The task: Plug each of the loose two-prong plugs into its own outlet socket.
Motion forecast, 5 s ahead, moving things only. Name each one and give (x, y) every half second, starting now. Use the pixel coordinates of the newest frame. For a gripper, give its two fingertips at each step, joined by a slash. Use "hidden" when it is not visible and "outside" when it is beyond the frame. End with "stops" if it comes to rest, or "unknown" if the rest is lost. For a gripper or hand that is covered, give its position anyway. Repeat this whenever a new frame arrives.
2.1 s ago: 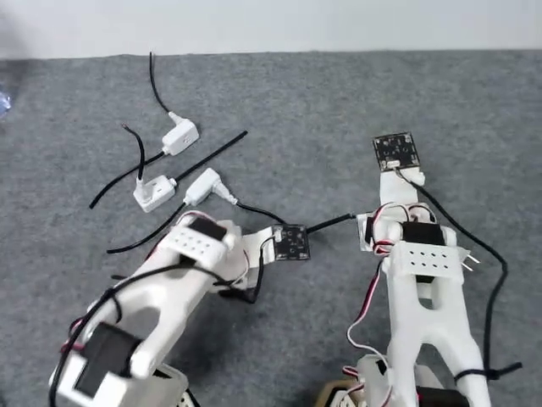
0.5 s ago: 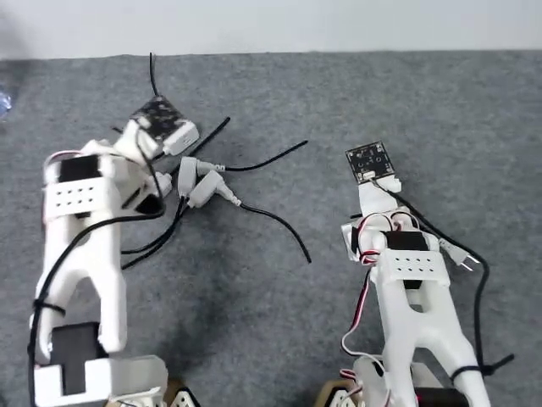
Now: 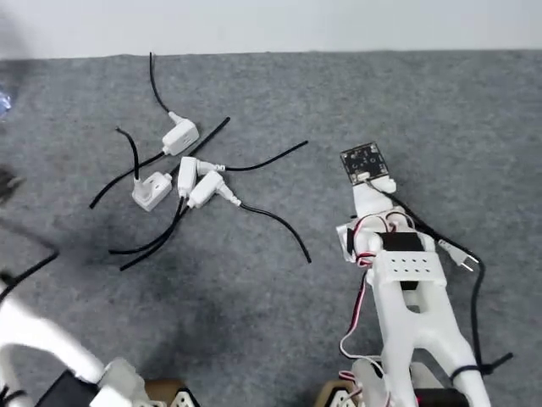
empty white socket with black cord: hidden hidden hidden hidden hidden hidden hidden (216, 292) (220, 295) (226, 299) (232, 303)
left gripper: outside outside outside outside outside outside (202, 239)/(215, 258) (229, 273)/(233, 296) (224, 278)/(231, 301) (209, 274)/(223, 295) (194, 270)/(215, 289)
right gripper: (379, 237)/(365, 242) (370, 242)/(357, 248) (368, 242)/(355, 248) (368, 242)/(354, 249) (367, 243)/(354, 251) (373, 244)/(360, 250) (385, 242)/(370, 246) (392, 241)/(378, 244) (399, 238)/(384, 242) (405, 235)/(391, 239) (412, 231)/(397, 236)

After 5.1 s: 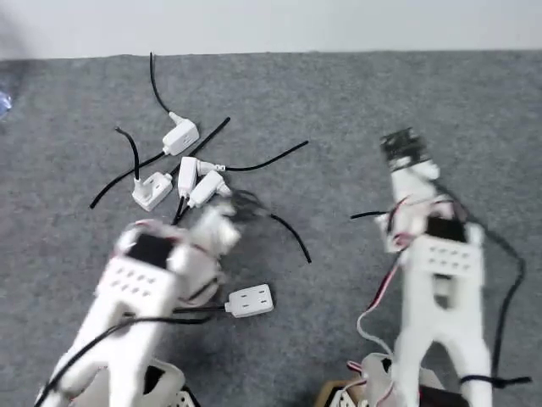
white two-prong plug with black cord: (428, 235) (428, 235) (429, 235) (431, 236) (437, 238) (436, 241) (428, 232) (434, 249) stops
left gripper: (191, 270)/(213, 288) (168, 272)/(184, 279) (171, 272)/(185, 280) (171, 273)/(185, 282) (171, 273)/(185, 282) (171, 273)/(185, 282) (171, 273)/(185, 282) (171, 273)/(185, 282) (171, 273)/(185, 282) (175, 276)/(189, 284) (176, 276)/(189, 285)
right gripper: (413, 231)/(398, 235) (450, 226)/(432, 240) (452, 227)/(431, 250) (457, 227)/(441, 245) (450, 239)/(439, 250) (437, 241)/(430, 250) (413, 229)/(412, 240) (423, 242)/(410, 249) (442, 208)/(425, 224) (473, 236)/(460, 257) (457, 231)/(449, 257)

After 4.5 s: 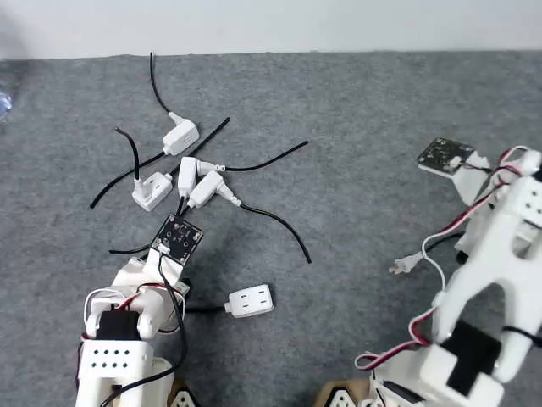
white two-prong plug with black cord: (433, 250) (433, 250) (433, 250) (433, 250) (433, 250) (426, 248) (417, 246) (401, 247) (374, 254) (353, 259) (355, 258)
right gripper: (473, 236)/(460, 257) (457, 231)/(449, 257) (442, 226)/(437, 258) (430, 225)/(429, 258) (427, 237)/(431, 262) (416, 239)/(420, 259) (402, 239)/(405, 253) (383, 242)/(385, 254) (355, 250)/(356, 263) (334, 257)/(336, 270) (334, 258)/(336, 270)

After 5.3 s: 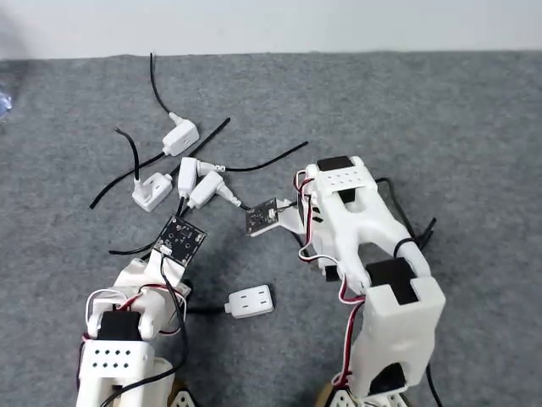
white two-prong plug with black cord: (357, 258) (357, 258) (368, 263) (360, 261) (351, 254) (354, 253) hidden hidden hidden (381, 250) (372, 254)
left gripper: (177, 276)/(191, 286) (177, 276)/(191, 286) (218, 231)/(232, 229) (227, 216)/(250, 203) (260, 231)/(296, 218) (261, 231)/(300, 218) (261, 231)/(302, 223) (262, 232)/(304, 228) (263, 233)/(305, 229) (260, 231)/(298, 220) (247, 233)/(282, 223)
right gripper: (334, 258)/(335, 270) (334, 258)/(335, 270) (334, 246)/(330, 258) (330, 241)/(324, 253) (324, 236)/(318, 248) (325, 235)/(319, 247) (324, 241)/(318, 253) (324, 246)/(318, 258) (327, 246)/(321, 258) (336, 250)/(328, 264) (334, 248)/(323, 269)

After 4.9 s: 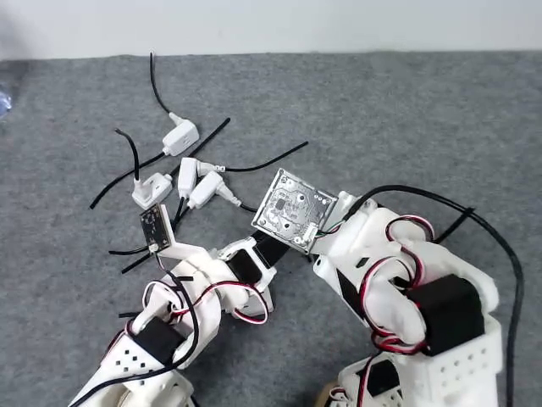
white two-prong plug with black cord: (381, 250) (337, 267) (293, 285) (284, 288) (289, 290) (298, 293) hidden hidden hidden hidden hidden
left gripper: (260, 231)/(298, 220) (194, 240)/(217, 232) (128, 249)/(136, 244) (115, 251)/(120, 246) (115, 252)/(120, 246) (115, 251)/(120, 246) (152, 244)/(163, 238) (197, 233)/(237, 230) (198, 228)/(248, 218) (184, 226)/(233, 207) (172, 225)/(216, 202)
right gripper: (338, 249)/(327, 270) (320, 244)/(308, 265) (302, 238)/(290, 260) (284, 253)/(271, 274) (272, 267)/(259, 288) (270, 271)/(260, 288) (279, 260)/(271, 274) (286, 255)/(278, 269) (314, 242)/(306, 256) (351, 234)/(345, 249) (337, 254)/(335, 271)

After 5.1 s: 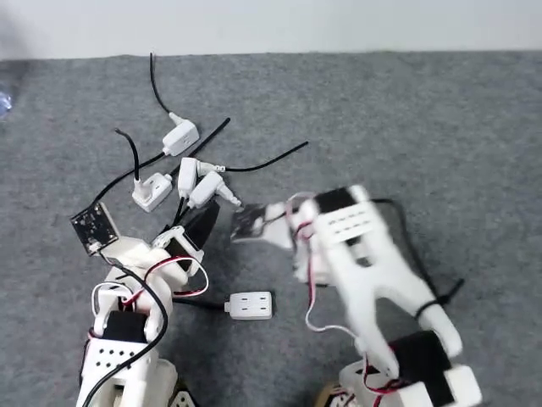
left gripper: (171, 225)/(216, 201) (170, 225)/(216, 200) (167, 224)/(213, 199) (154, 225)/(200, 198) (141, 227)/(186, 196) (117, 228)/(161, 193) stops
right gripper: (317, 264)/(315, 280) (296, 266)/(292, 282) (291, 265)/(288, 279) (285, 264)/(281, 279) (279, 263)/(273, 278) (274, 261)/(268, 276) (275, 262)/(269, 275) (278, 262)/(273, 276) (290, 262)/(286, 279) (291, 256)/(285, 274) (291, 255)/(284, 273)

